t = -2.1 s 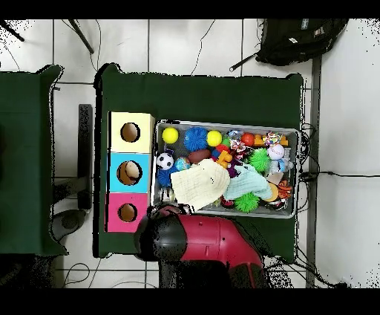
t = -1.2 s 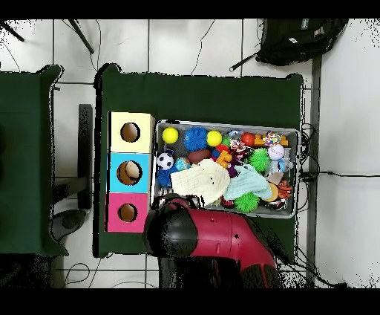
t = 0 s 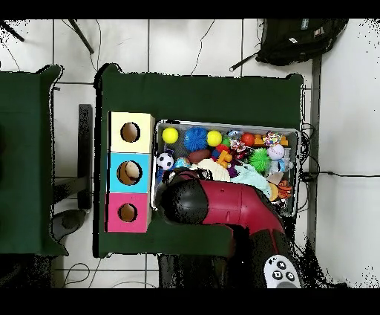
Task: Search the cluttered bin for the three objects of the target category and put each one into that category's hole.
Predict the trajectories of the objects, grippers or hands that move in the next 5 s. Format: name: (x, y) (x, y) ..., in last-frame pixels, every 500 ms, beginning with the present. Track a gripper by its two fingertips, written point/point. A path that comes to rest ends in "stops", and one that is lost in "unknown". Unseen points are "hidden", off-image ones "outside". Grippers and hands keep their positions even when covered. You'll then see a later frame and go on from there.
gripper: (181, 172)/(195, 171) (190, 163)/(204, 162) (200, 156)/(214, 155) (205, 156)/(219, 156) (208, 156)/(221, 155) (215, 161)/(228, 161) (217, 162)/(229, 162) (211, 162)/(223, 162) (199, 165)/(211, 163) (200, 168)/(211, 166) (207, 170)/(218, 168)

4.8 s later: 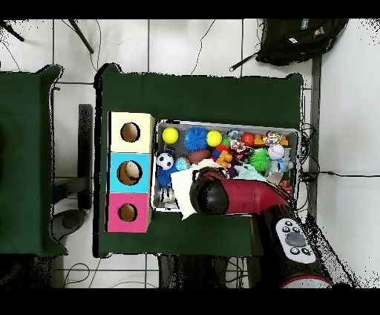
cream knitted cloth: (198, 186) (198, 186) (199, 186) (201, 185) (201, 185) (201, 184) (200, 184) (200, 182) (199, 180) (198, 174) (193, 164)
gripper: (204, 170)/(216, 168) (211, 170)/(223, 169) (212, 174)/(223, 173) (221, 172)/(221, 172) (221, 173)/(221, 173) (219, 169)/(219, 169) (214, 168)/(214, 168) (210, 164)/(210, 164) (211, 161)/(211, 161) (209, 157)/(209, 157) (200, 150)/(200, 150)

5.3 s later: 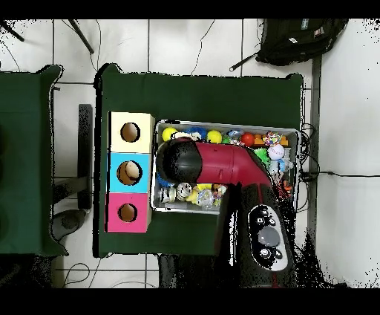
cream knitted cloth: (187, 155) (178, 143) (176, 138) hidden hidden (190, 147) stops
gripper: (191, 145)/(191, 145) (180, 138)/(180, 138) (173, 133)/(181, 132) (170, 130)/(184, 129) (176, 130)/(189, 129) (194, 129)/(208, 129) (209, 134)/(223, 135) (203, 140)/(216, 140) (197, 148)/(209, 149) (192, 159)/(204, 159) (189, 172)/(200, 172)

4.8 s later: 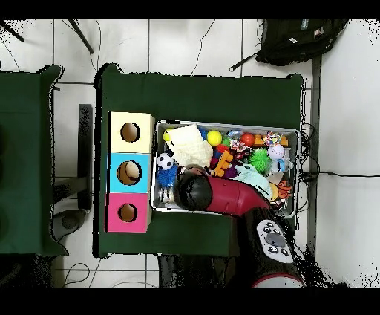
light blue cloth: (247, 183) (247, 183) (247, 183) (247, 183) (247, 183) (247, 183) (248, 182) (250, 182) (253, 181) (255, 180) (257, 179)
long orange toy brick: (221, 168) (221, 168) (221, 168) (222, 168) (222, 168) (223, 168) (226, 167) (229, 165) stops
green spiky ball: hidden (247, 201) (247, 201) (247, 201) (247, 201) (247, 201) (249, 201) (251, 201) (254, 201) (256, 201) (259, 201)
pale wooden cube: hidden (207, 177) (207, 177) (207, 177) (208, 177) (209, 176) (212, 175) (216, 174) (216, 175) (217, 176) (215, 179)
gripper: (190, 167)/(202, 168) (187, 178)/(199, 178) (187, 182)/(198, 182) (188, 182)/(199, 182) (188, 183)/(199, 183) (190, 183)/(201, 183) (196, 182)/(207, 182) (201, 182)/(212, 182) (213, 191)/(224, 191) (218, 191)/(229, 191) (225, 192)/(236, 192)

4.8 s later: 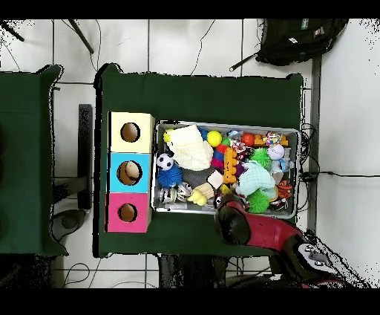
gripper: (222, 191)/(233, 191) (227, 192)/(238, 192) (229, 192)/(240, 192) (229, 192)/(240, 192) (225, 192)/(236, 191) (224, 192)/(236, 191) (217, 193)/(228, 192) (200, 191)/(211, 190) (195, 192)/(206, 191) (196, 199)/(207, 197) (193, 204)/(204, 203)

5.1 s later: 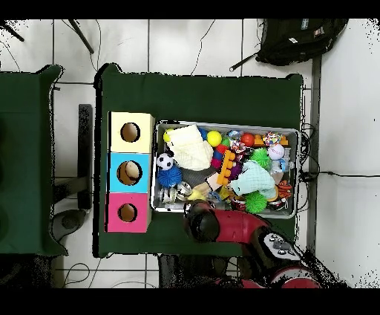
yellow toy duck: (197, 196) (197, 194) (199, 191) (198, 191) (198, 191) (198, 191) (198, 191) (198, 190) (199, 189) (198, 185) (198, 183)
gripper: (193, 204)/(204, 203) (192, 203)/(203, 202) (186, 203)/(196, 200) (179, 202)/(189, 199) (182, 201)/(193, 197) (190, 201)/(200, 197) (192, 202)/(202, 199) (192, 203)/(203, 200) (193, 201)/(203, 198) (197, 193)/(199, 193) (198, 191)/(199, 190)

